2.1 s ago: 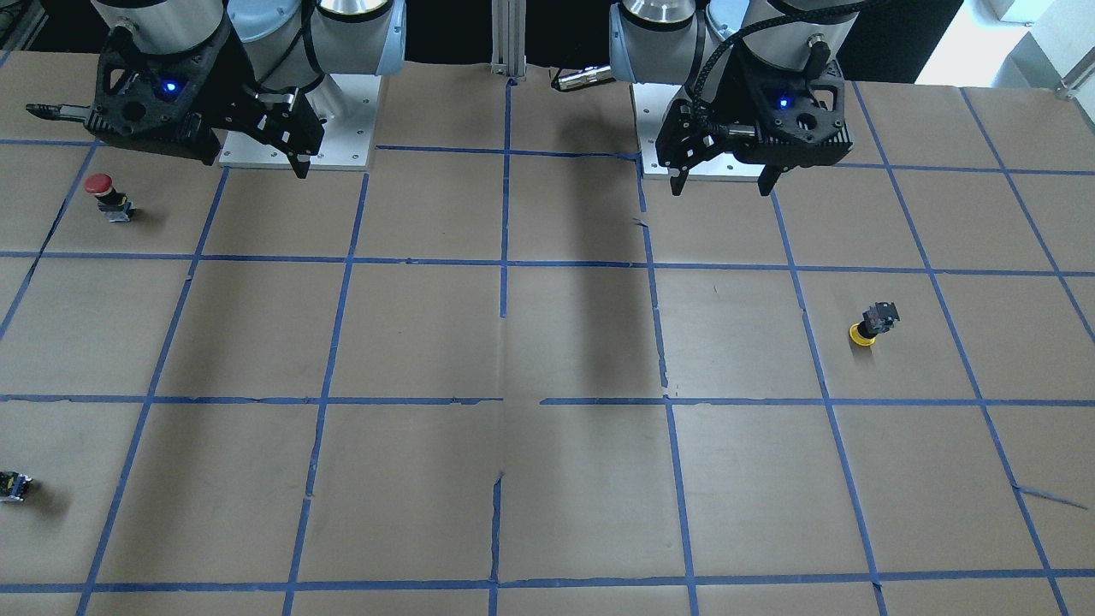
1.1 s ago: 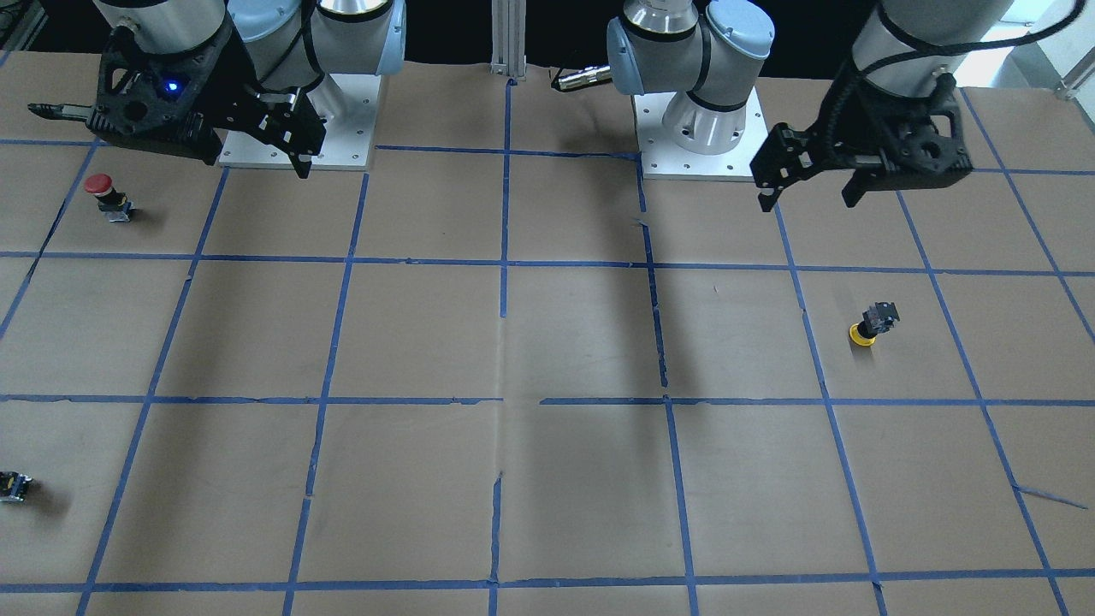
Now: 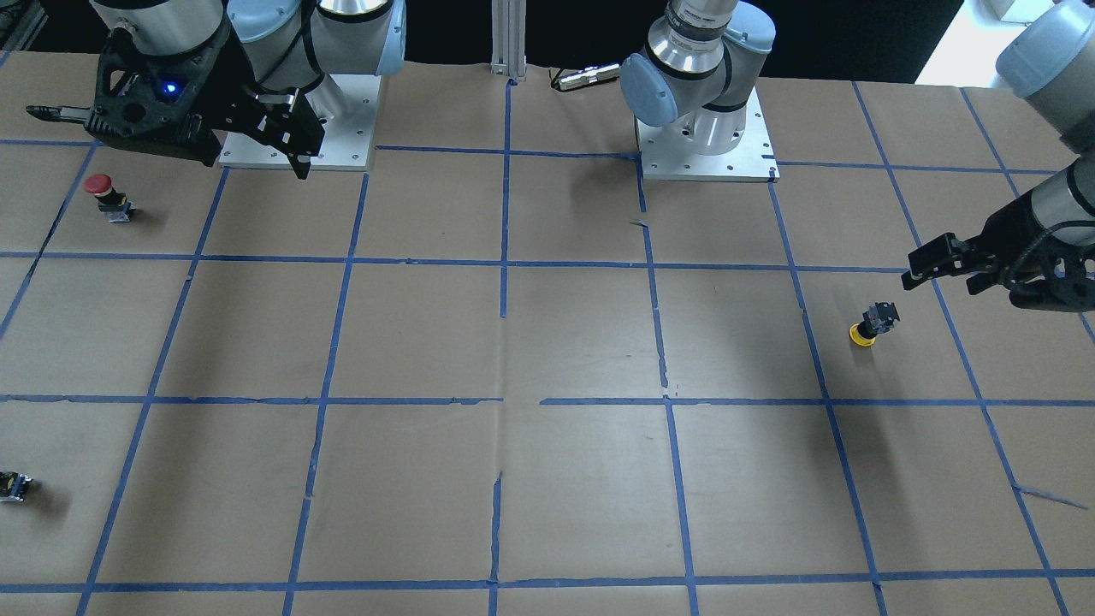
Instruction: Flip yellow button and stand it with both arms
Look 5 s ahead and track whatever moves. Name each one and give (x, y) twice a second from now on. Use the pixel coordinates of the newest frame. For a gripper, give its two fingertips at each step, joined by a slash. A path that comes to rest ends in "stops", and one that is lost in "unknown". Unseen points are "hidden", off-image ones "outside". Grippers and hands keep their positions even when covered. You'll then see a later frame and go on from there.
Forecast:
yellow push button: (874, 323) (874, 323) (874, 323) (874, 323) (877, 326) (814, 323) (741, 318) (674, 315) (616, 315) (558, 299) (498, 266)
robot's left gripper: (963, 287)/(903, 284) (920, 312)/(865, 306) (905, 319)/(852, 313) (894, 321)/(860, 318) (894, 323)/(874, 321) (866, 314)/(848, 308) (766, 325)/(752, 314) (687, 317)/(680, 305) (647, 330)/(643, 317) (555, 307)/(554, 291) (481, 268)/(483, 246)
robot's right gripper: (302, 171)/(218, 160) (300, 172)/(216, 160) (300, 172)/(216, 161) (299, 174)/(214, 163) (298, 177)/(213, 166) (293, 184)/(210, 171) (277, 188)/(195, 173) (286, 197)/(215, 180) (325, 219)/(289, 179) (348, 245)/(328, 191) (377, 268)/(368, 205)

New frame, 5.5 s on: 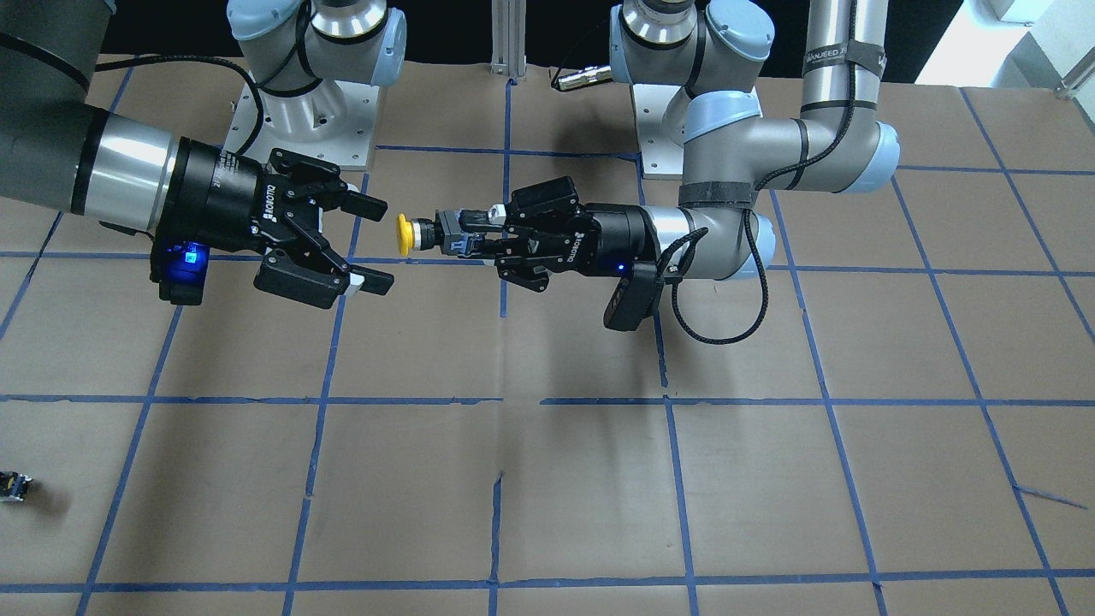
yellow push button: (438, 233) (433, 230) (427, 227) (423, 217) (421, 210) (421, 207) (421, 205) (421, 204) (405, 208) (350, 221) (295, 235)
robot's left gripper: (455, 245)/(459, 222) (446, 237)/(451, 214) (441, 233)/(445, 209) (439, 224)/(444, 201) (437, 215)/(442, 193) (436, 214)/(442, 191) (437, 212)/(442, 189) (437, 212)/(442, 189) (437, 212)/(442, 189) (447, 227)/(461, 169) (467, 220)/(448, 160)
robot's right gripper: (389, 279)/(384, 212) (396, 286)/(393, 216) (402, 287)/(400, 221) (391, 276)/(387, 209) (390, 257)/(385, 189) (390, 250)/(387, 182) (396, 244)/(394, 180) (405, 231)/(404, 197) (405, 231)/(404, 199) (395, 234)/(395, 203) (299, 256)/(291, 232)

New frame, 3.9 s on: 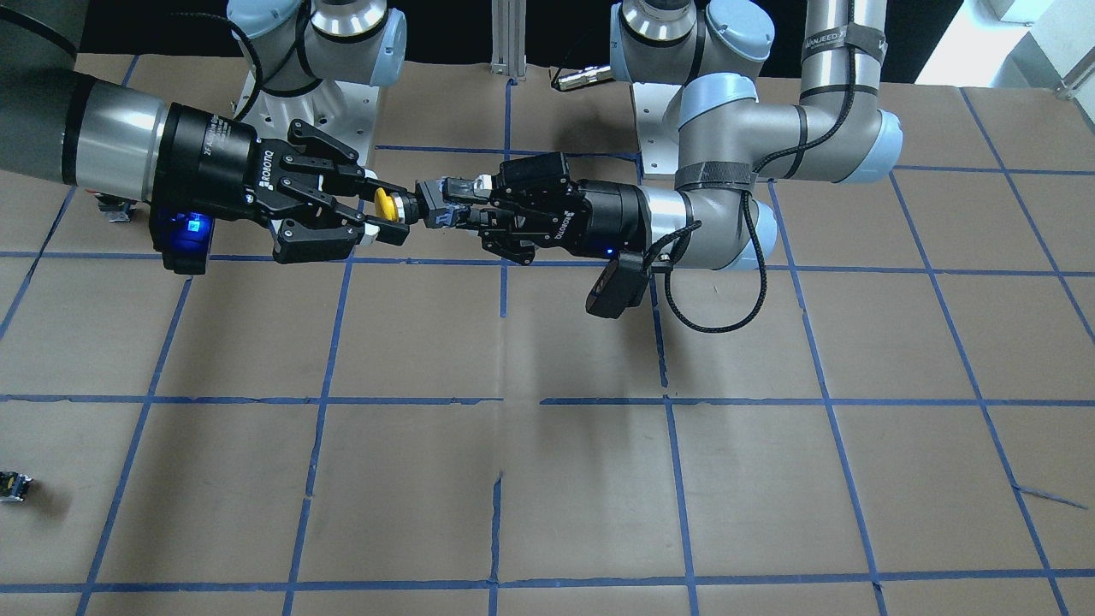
yellow push button: (421, 204) (366, 217) (310, 231) (225, 259) (111, 298) (32, 327) (23, 335) (30, 334) (45, 330) (57, 327) (61, 328)
robot's left gripper: (437, 212)/(442, 189) (443, 226)/(456, 175) (456, 212)/(450, 151) (511, 256)/(463, 206) (621, 263)/(548, 239) (734, 239)/(652, 238) (771, 225)/(687, 227) (778, 221)/(693, 224) (776, 221)/(691, 224) (762, 228)/(681, 228) (765, 228)/(684, 227)
robot's right gripper: (405, 230)/(404, 199) (403, 231)/(402, 199) (329, 252)/(325, 225) (228, 271)/(208, 257) (108, 304)/(80, 299) (39, 333)/(7, 332) (30, 338)/outside (52, 336)/(24, 337) (74, 333)/(47, 334) stops

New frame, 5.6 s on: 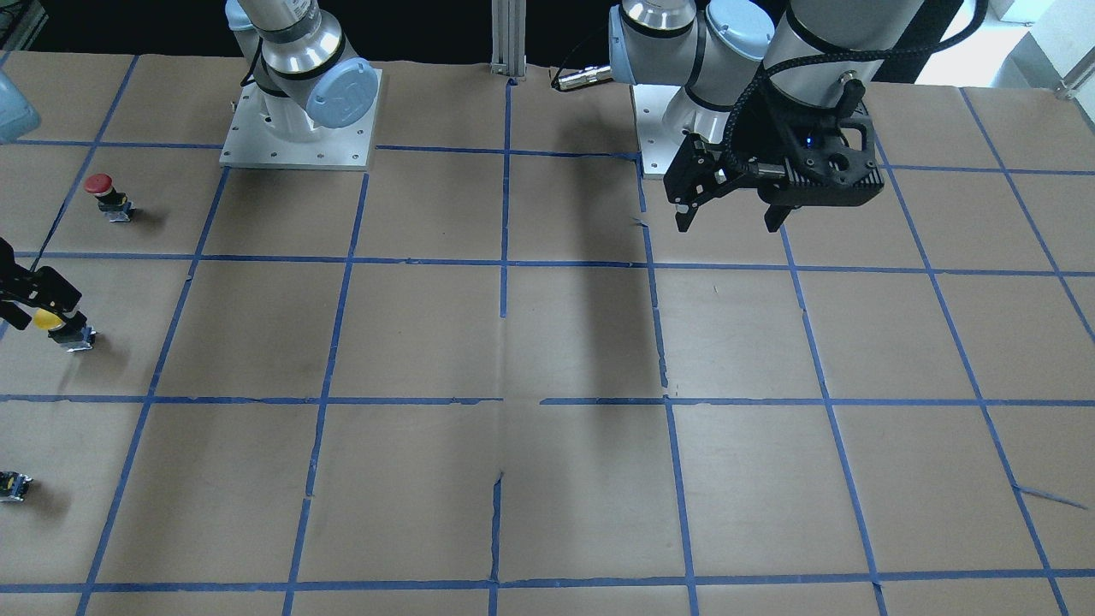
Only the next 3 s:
robot's right gripper: (82, 328)/(40, 327) (52, 316)/outside (41, 305)/outside (133, 264)/(59, 254) (294, 189)/(212, 180) (307, 178)/(225, 167) (284, 182)/(204, 168)

